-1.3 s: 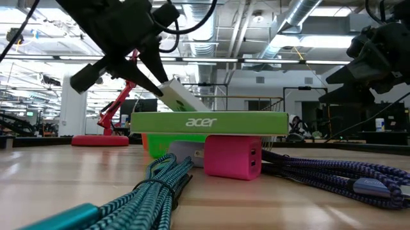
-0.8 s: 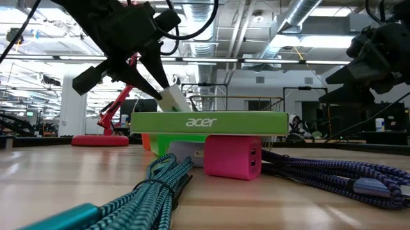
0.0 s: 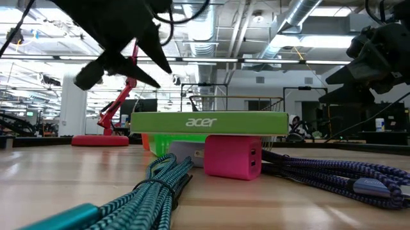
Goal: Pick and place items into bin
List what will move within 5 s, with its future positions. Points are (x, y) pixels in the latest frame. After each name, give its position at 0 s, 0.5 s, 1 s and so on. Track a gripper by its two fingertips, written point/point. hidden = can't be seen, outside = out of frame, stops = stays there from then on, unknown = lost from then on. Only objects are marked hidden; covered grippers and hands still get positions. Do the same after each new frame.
robot's left gripper: (170, 72)/(160, 85) (159, 6)/(153, 13) outside outside outside outside outside outside stops
robot's right gripper: (325, 83)/(318, 101) (322, 72)/(315, 93) (322, 47)/(311, 74) (323, 32)/(310, 60) (337, 14)/(315, 44) (353, 9)/(323, 35) (366, 10)/(333, 28) (354, 77)/(327, 60) (350, 108)/(320, 78) (328, 131)/(300, 88) (323, 137)/(292, 91)

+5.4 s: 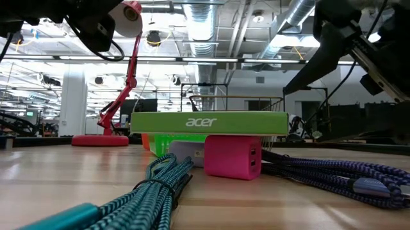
green and white Acer box: (209, 123) (209, 123) (209, 123) (209, 123) (209, 123) (209, 123) (209, 123) (209, 123) (207, 118) (196, 86) (167, 50)
lavender wall charger: (192, 153) (192, 153) (192, 153) (192, 153) (192, 153) (192, 153) (192, 153) (192, 153) (200, 153) stops
robot's left gripper: outside outside outside outside outside outside outside outside (123, 7)/outside stops
robot's right gripper: (314, 141)/(283, 96) (306, 146)/(276, 102) (303, 164)/(272, 116) (293, 158)/(262, 110) (286, 152)/(257, 104) (274, 150)/(247, 104) (276, 150)/(247, 102) (274, 146)/(248, 104) (263, 127)/(258, 119) (250, 106)/(249, 102) (213, 60)/(213, 58)

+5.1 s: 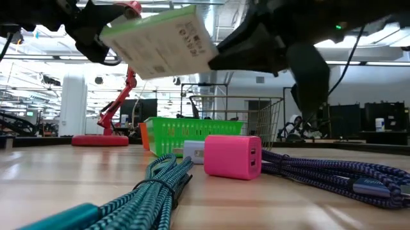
green and white Acer box: (161, 43) (171, 62) (181, 81) (192, 96) (202, 103) (200, 105) (196, 112) stops
robot's left gripper: (123, 8)/outside (123, 7)/outside (123, 3)/outside (123, 4)/outside (123, 6)/outside (123, 6)/outside (123, 6)/outside (127, 14)/outside (128, 11)/outside outside outside
robot's right gripper: (209, 64)/(208, 62) (215, 47)/(215, 46) (219, 73)/(219, 74) (214, 79)/(213, 82) (214, 71)/(212, 83) (209, 72)/(207, 82) (220, 63)/(216, 72) (286, 27)/(271, 41) (280, 77)/(275, 90) (290, 100)/(288, 127) (293, 117)/(296, 144)

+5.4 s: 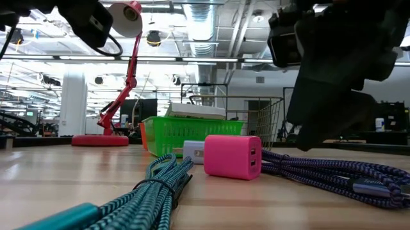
purple braided cable: (331, 176) (331, 176) (331, 176) (330, 180) (324, 172) (301, 133) (259, 55) hidden hidden hidden hidden
lavender wall charger: (202, 153) (202, 153) (202, 153) (202, 153) (190, 153) (181, 153) stops
robot's right gripper: (292, 125)/(299, 149) (323, 132)/(324, 153) (314, 123)/(316, 143) (311, 187)/(311, 190) (311, 192)/(312, 191) (303, 139)/(304, 139) (262, 61)/(262, 61) (231, 61)/(235, 63) (221, 51)/(227, 57) (270, 4)/(271, 12) (327, 14)/(323, 18)

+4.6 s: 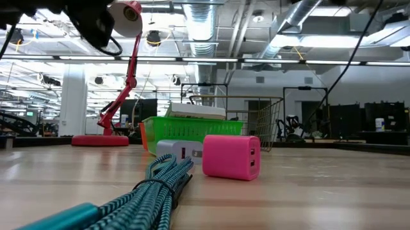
robot's left gripper: outside outside outside (146, 23)/(102, 21) (196, 12)/(164, 15) (163, 22)/(122, 23) (172, 39)/(125, 44) (188, 59)/(140, 72) (180, 126)/(127, 144) (198, 145)/(148, 162) (184, 152)/(130, 168)
robot's right gripper: outside/(288, 2) (332, 28)/(328, 31) (335, 49)/(333, 48) (343, 52)/(340, 50) (352, 54)/(349, 53) (361, 56)/(358, 55) (362, 56)/(358, 55) (364, 56)/(360, 55) stops

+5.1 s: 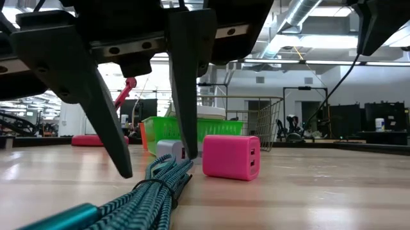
teal braided cable: (142, 201) (130, 202) (126, 201) (160, 13) hidden (238, 32) hidden hidden hidden hidden hidden
robot's left gripper: (183, 152)/(130, 168) (179, 185)/(121, 201) (130, 193)/(122, 195) outside outside (238, 37)/(238, 37) (236, 53)/(240, 50) (210, 35)/(212, 29) outside outside outside
robot's right gripper: (366, 56)/(362, 55) (365, 56)/(361, 55) (364, 56)/(360, 55) (367, 56)/(362, 55) (364, 56)/(360, 55) (364, 57)/(360, 55) (362, 57)/(358, 56) (369, 58)/(368, 59) (284, 81)/(286, 85) (235, 105)/(251, 121) (232, 100)/(246, 119)

